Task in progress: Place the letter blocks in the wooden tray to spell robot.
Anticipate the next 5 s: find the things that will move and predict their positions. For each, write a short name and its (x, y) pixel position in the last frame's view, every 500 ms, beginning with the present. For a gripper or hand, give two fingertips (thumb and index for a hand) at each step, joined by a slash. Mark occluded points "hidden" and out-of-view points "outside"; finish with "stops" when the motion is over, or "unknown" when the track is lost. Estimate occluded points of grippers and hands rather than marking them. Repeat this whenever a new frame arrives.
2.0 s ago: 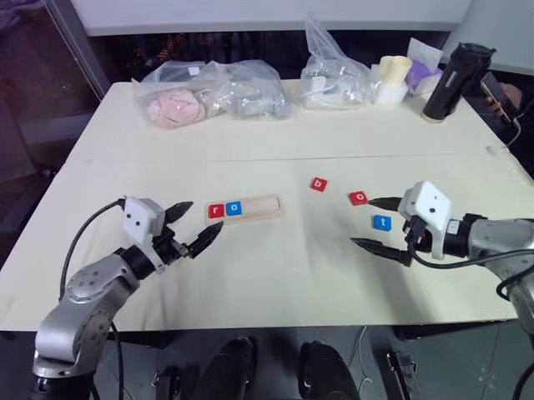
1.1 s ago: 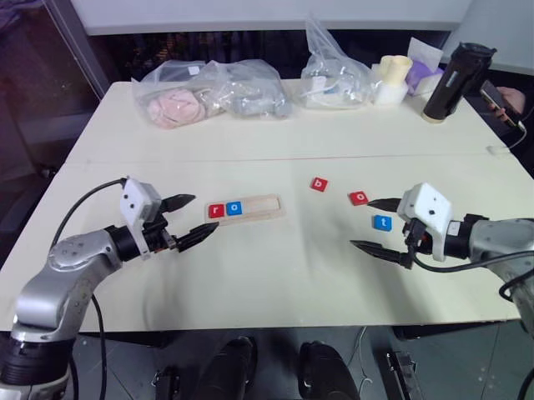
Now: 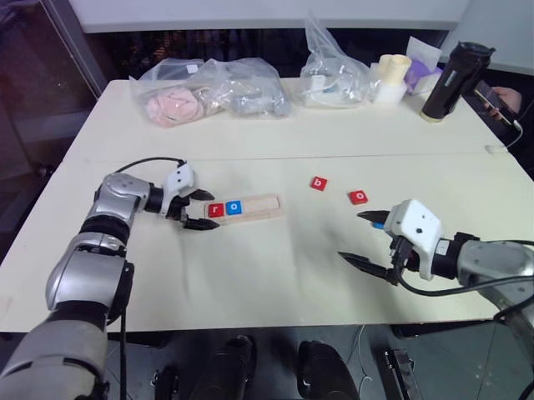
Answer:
wooden tray: (244, 210) (245, 208) (247, 206) (267, 220) (285, 234) (300, 246) (305, 251) (306, 250) (308, 250) (301, 249) (295, 248)
red letter r block: (216, 211) (218, 209) (219, 208) (237, 218) (254, 231) (269, 242) (275, 247) (275, 246) (275, 244) (269, 244) (263, 244)
blue letter o block: (234, 208) (235, 207) (237, 205) (256, 218) (274, 231) (289, 242) (294, 247) (295, 247) (295, 246) (289, 245) (283, 245)
left gripper: (214, 198)/(220, 225) (219, 198)/(224, 226) (220, 198)/(227, 222) (240, 208)/(243, 234) (257, 219)/(260, 248) (271, 230)/(275, 260) (271, 232)/(277, 264) (261, 225)/(268, 258) (251, 218)/(259, 252) (240, 204)/(250, 236) (227, 197)/(243, 227)
right gripper: (356, 214)/(337, 252) (357, 215)/(338, 252) (358, 214)/(339, 252) (355, 210)/(336, 248) (351, 211)/(332, 249) (349, 212)/(331, 251) (347, 209)/(328, 246) (342, 200)/(322, 233) (337, 190)/(316, 221) (329, 177)/(302, 197) (320, 178)/(290, 188)
hand on the left: (494, 88)/(486, 105) (497, 96)/(488, 108) (505, 97)/(492, 107) (505, 95)/(492, 106) (502, 94)/(490, 107) (500, 93)/(489, 106) (500, 92)/(489, 106) (499, 92)/(488, 105) (498, 92)/(488, 105) (488, 88)/(477, 102) (478, 85)/(465, 100)
hand on the right: outside (521, 131)/(513, 137) (500, 108)/(485, 114) (501, 103)/(482, 112) (502, 104)/(484, 111) (500, 103)/(482, 110) (499, 103)/(481, 110) (498, 103)/(480, 110) (497, 103)/(478, 111) (487, 100)/(468, 107) (477, 96)/(459, 103)

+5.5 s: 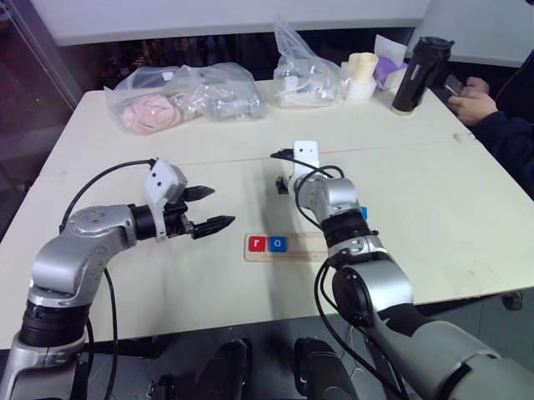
red letter b block: hidden (307, 182) (352, 190) (370, 228) (371, 258) (372, 258) (374, 259) (369, 256) (313, 248) (302, 243) (297, 242)
left gripper: (215, 191)/(235, 217) (218, 190)/(239, 217) (224, 200)/(242, 229) (227, 207)/(241, 240) (229, 205)/(241, 239) (229, 204)/(242, 238) (229, 205)/(242, 240) (229, 203)/(242, 238) (230, 205)/(244, 240) stops
right gripper: (310, 178)/(279, 180) (312, 178)/(292, 184) (360, 188)/(345, 196) (376, 216)/(364, 232) (380, 236)/(367, 258) (374, 236)/(375, 276) (365, 243)/(370, 282) (365, 247)/(367, 266) (310, 238)/(312, 258) (300, 233)/(300, 253) (294, 232)/(294, 251)
hand on the left: (467, 82)/(454, 97) (463, 79)/(450, 96) (456, 82)/(446, 101) (458, 82)/(450, 100) (464, 75)/(449, 98) (466, 75)/(451, 98) (465, 79)/(452, 98) (462, 80)/(443, 100) (475, 80)/(451, 96) stops
hand on the right: (468, 93)/(450, 99) (477, 101)/(458, 108) (480, 108)/(461, 116) (482, 118)/(466, 122) (484, 138)/(474, 136) outside outside outside outside outside outside

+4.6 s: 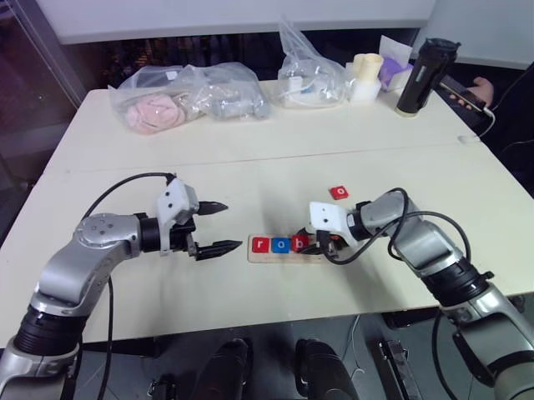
red letter b block: (300, 242) (297, 242) (298, 242) (297, 242) (296, 240) (296, 240) (292, 243) stops
red letter o block: (339, 193) (339, 193) (339, 193) (339, 193) (339, 193) hidden hidden hidden hidden (335, 190) (357, 206)
right gripper: (298, 233)/(297, 252) (294, 232)/(294, 251) (295, 233)/(295, 252) (294, 230)/(295, 256) (294, 218)/(296, 254) (308, 191)/(302, 223) (304, 199)/(297, 232) (319, 180)/(307, 212) (330, 183)/(316, 203) (342, 185)/(325, 195) (366, 202)/(349, 209)

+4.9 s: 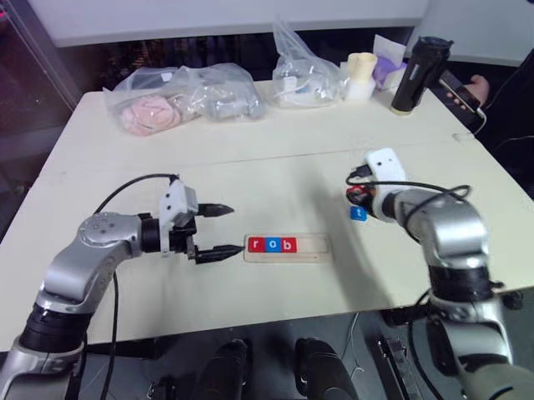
red letter o block: (355, 193) (362, 239) (362, 248) (364, 248) (365, 249) (355, 240) (308, 242) (308, 243) stops
left gripper: (234, 210)/(245, 248) (234, 196)/(244, 236) (231, 191)/(240, 230) (232, 192)/(241, 231) (233, 191)/(242, 229) (233, 191)/(242, 229) (232, 194)/(243, 233) (233, 196)/(244, 234) stops
right gripper: (364, 188)/(347, 196) (372, 228)/(353, 241) (377, 229)/(357, 254) (373, 235)/(369, 271) (363, 233)/(360, 267) (356, 231)/(354, 249) (309, 233)/(307, 252) (310, 234)/(308, 253) (308, 233)/(307, 256) (305, 224)/(305, 260) (312, 214)/(310, 248)

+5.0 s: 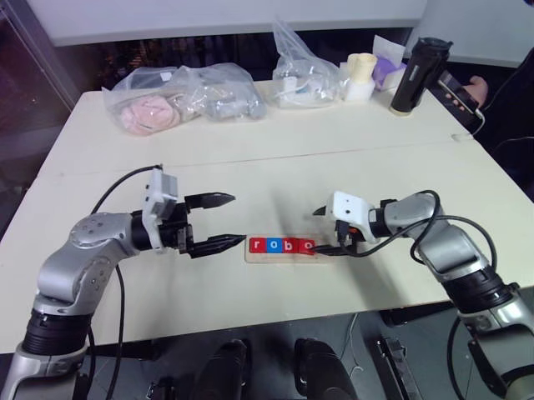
blue letter t block: hidden hidden hidden hidden hidden hidden hidden hidden (359, 213) (360, 221) (368, 241)
right gripper: (312, 214)/(310, 248) (312, 227)/(311, 263) (313, 221)/(309, 255) (315, 219)/(313, 256) (321, 211)/(315, 245) (315, 219)/(310, 252) (309, 216)/(303, 250) (337, 202)/(320, 226) (368, 201)/(339, 210) (371, 215)/(344, 220) (377, 236)/(356, 240)

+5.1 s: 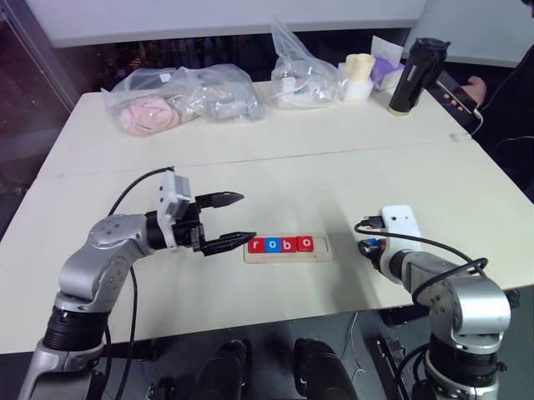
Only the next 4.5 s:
blue letter t block: (370, 245) (370, 247) (370, 248) (370, 247) (361, 240) (342, 235) (329, 243) (327, 245) (321, 245) (322, 245)
right gripper: (379, 241)/(359, 244) (372, 231)/(359, 252) (368, 226)/(364, 260) (371, 232)/(369, 259) (361, 231)/(359, 249) (343, 226)/(342, 244) (329, 234)/(329, 252) (327, 236)/(327, 254) (321, 235)/(321, 257) (322, 222)/(323, 255)
hand on the left: (469, 79)/(445, 96) (470, 79)/(446, 95) (471, 79)/(447, 95) (472, 80)/(447, 96) (471, 79)/(446, 95) (474, 80)/(450, 96) (479, 82)/(457, 98) stops

